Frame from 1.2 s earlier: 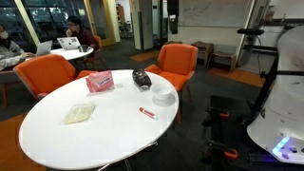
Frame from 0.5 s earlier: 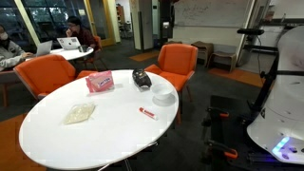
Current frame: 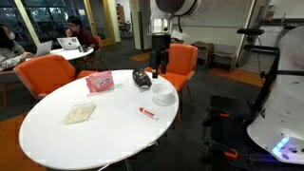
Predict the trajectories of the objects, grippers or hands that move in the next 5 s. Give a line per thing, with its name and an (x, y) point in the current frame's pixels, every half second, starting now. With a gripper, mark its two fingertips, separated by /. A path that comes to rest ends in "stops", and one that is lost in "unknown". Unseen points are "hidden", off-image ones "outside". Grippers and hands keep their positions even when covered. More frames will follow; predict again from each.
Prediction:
red and white marker: (149, 114) (149, 114) (149, 114) (148, 108) (146, 98) (144, 89) (149, 87) (155, 85) (157, 86) (158, 87) (160, 89)
gripper: (163, 74)/(155, 78) (158, 94)/(148, 101) (153, 103)/(144, 112) (148, 109)/(143, 115) (144, 111)/(143, 113) (141, 89)/(139, 91) (149, 79)/(147, 79) (152, 82)/(150, 83) (157, 85)/(155, 86) (160, 84)/(155, 88) (159, 75)/(152, 81)

